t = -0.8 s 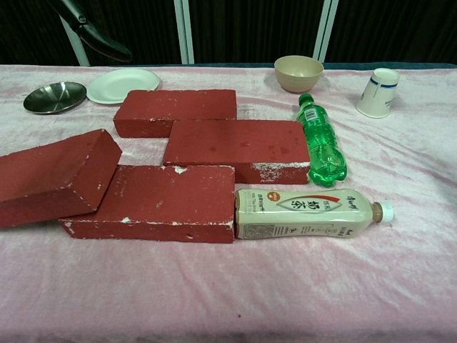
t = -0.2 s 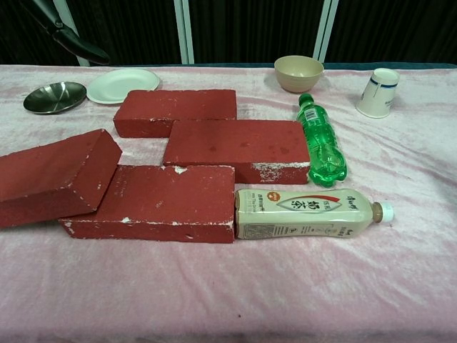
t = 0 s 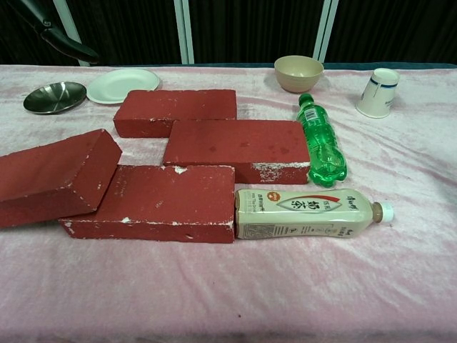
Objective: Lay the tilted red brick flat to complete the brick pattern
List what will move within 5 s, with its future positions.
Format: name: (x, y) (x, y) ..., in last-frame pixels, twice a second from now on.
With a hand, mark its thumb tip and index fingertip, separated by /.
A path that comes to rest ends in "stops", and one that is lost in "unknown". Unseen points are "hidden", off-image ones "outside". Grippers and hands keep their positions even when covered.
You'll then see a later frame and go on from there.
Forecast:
red brick: (44, 180) (44, 180) (44, 180) (44, 180) (44, 180) (44, 180) (45, 180) (45, 179) (45, 168) (43, 132) (64, 90)
robot hand: (99, 60)/(118, 0) outside outside (0, 171)/(15, 108) (0, 186)/(33, 125) (0, 197)/(48, 133) (0, 200)/(56, 134) (0, 202)/(54, 140) (0, 195)/(55, 134) (0, 161)/(54, 98) (23, 109)/(86, 57)

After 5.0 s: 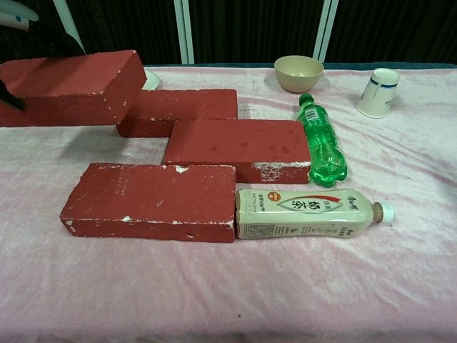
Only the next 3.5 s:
red brick: (64, 90) (68, 117) (77, 124) (88, 131) (97, 140) (102, 146) (104, 149) (104, 149)
robot hand: (23, 109)/(86, 57) (39, 132)/(95, 87) (57, 141)/(106, 94) (74, 150)/(117, 102) (85, 159)/(125, 109) (90, 163)/(129, 111) (80, 135)/(119, 72) outside

